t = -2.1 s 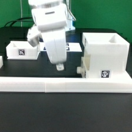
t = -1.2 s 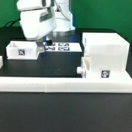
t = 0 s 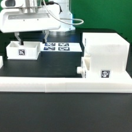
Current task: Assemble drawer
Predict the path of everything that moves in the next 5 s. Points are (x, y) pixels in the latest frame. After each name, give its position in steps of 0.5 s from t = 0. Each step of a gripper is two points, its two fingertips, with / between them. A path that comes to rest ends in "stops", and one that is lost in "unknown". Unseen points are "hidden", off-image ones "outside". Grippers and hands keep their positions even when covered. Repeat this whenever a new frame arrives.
white drawer with knob: (23, 50) (23, 50) (23, 50) (23, 50) (23, 50) (24, 50) (29, 46) (32, 45) (41, 49) (45, 50) (53, 51)
gripper: (23, 45)/(42, 44) (26, 47)/(43, 46) (29, 51)/(46, 51) (29, 52)/(46, 51) (37, 52)/(39, 51) (37, 51)/(38, 51) (44, 46)/(45, 46) (46, 44)/(47, 44) (50, 47)/(51, 47) (50, 48)/(50, 47) (51, 49)/(51, 48)

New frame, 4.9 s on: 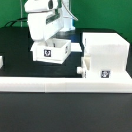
white drawer with knob: (52, 51) (57, 52) (61, 53) (66, 55) (67, 55) (72, 57) stops
gripper: (51, 49)/(52, 48) (52, 50)/(52, 49) (55, 51)/(55, 50) (60, 53)/(60, 52) (61, 53)/(62, 53) (66, 55)/(66, 54) stops

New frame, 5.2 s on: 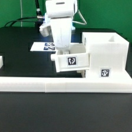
white drawer with knob: (72, 57) (72, 57) (72, 57) (71, 58) (72, 57) (64, 58) (43, 59) (42, 66) stops
gripper: (66, 56)/(66, 55) (66, 56)/(66, 55) (67, 57)/(67, 56) (64, 57)/(64, 57) (65, 58)/(65, 57) (63, 59)/(63, 58) (37, 57)/(37, 57) (36, 59)/(38, 55) (39, 60)/(40, 52) (41, 60)/(41, 52) (42, 64)/(42, 56)

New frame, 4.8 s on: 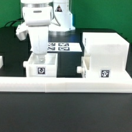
white drawer with knob: (42, 66) (42, 66) (42, 66) (44, 65) (45, 62) (52, 52) (57, 54) (62, 56) (62, 57) (64, 57) (68, 57)
gripper: (41, 62)/(41, 54) (41, 67)/(41, 58) (38, 65)/(38, 60) (38, 63)/(38, 62) (39, 59)/(39, 58) (45, 49)/(45, 49) (45, 53)/(46, 52) (55, 52)/(55, 52) (56, 53)/(56, 52) (57, 53)/(57, 53) (60, 54)/(60, 54)

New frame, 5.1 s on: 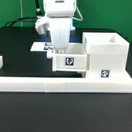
white drawer with knob: (69, 57) (72, 57) (73, 57) (73, 57) (73, 57) (75, 58) stops
gripper: (61, 54)/(61, 54) (64, 55)/(64, 54) (64, 55)/(64, 54) (64, 55)/(64, 54) (65, 55)/(65, 54) (68, 56)/(68, 55) (68, 56)/(68, 55) (69, 55)/(69, 48) (53, 39)/(53, 32) (43, 46)/(43, 38) (43, 55)/(44, 46)

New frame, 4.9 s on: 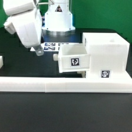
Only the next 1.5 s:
white drawer with knob: (75, 58) (78, 55) (93, 57) (99, 57)
gripper: (39, 53)/(40, 44) (56, 60)/(57, 50) (67, 62)/(69, 52) (75, 62)/(77, 52)

